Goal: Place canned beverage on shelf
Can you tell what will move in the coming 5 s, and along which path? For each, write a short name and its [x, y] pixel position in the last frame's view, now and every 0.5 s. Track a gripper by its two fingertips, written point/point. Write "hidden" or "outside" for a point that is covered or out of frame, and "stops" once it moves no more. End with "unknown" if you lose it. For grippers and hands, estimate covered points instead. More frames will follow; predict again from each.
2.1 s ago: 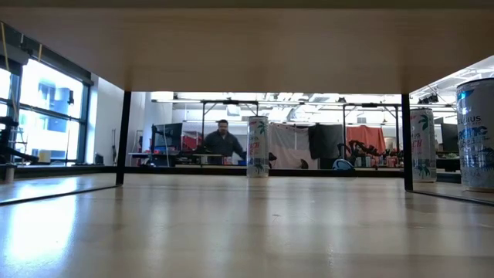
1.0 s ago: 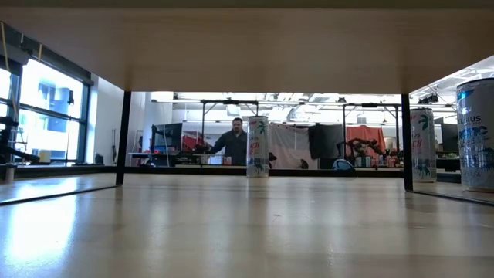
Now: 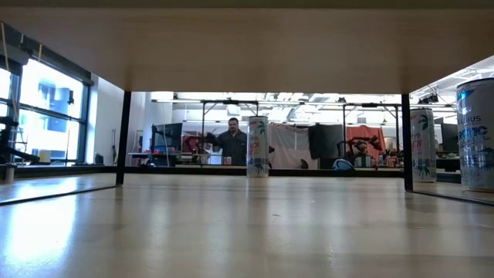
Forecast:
gripper: outside outside outside [469, 76]/[492, 75] [462, 95]/[492, 95] [468, 105]/[492, 104] [470, 101]/[492, 101] outside outside outside outside

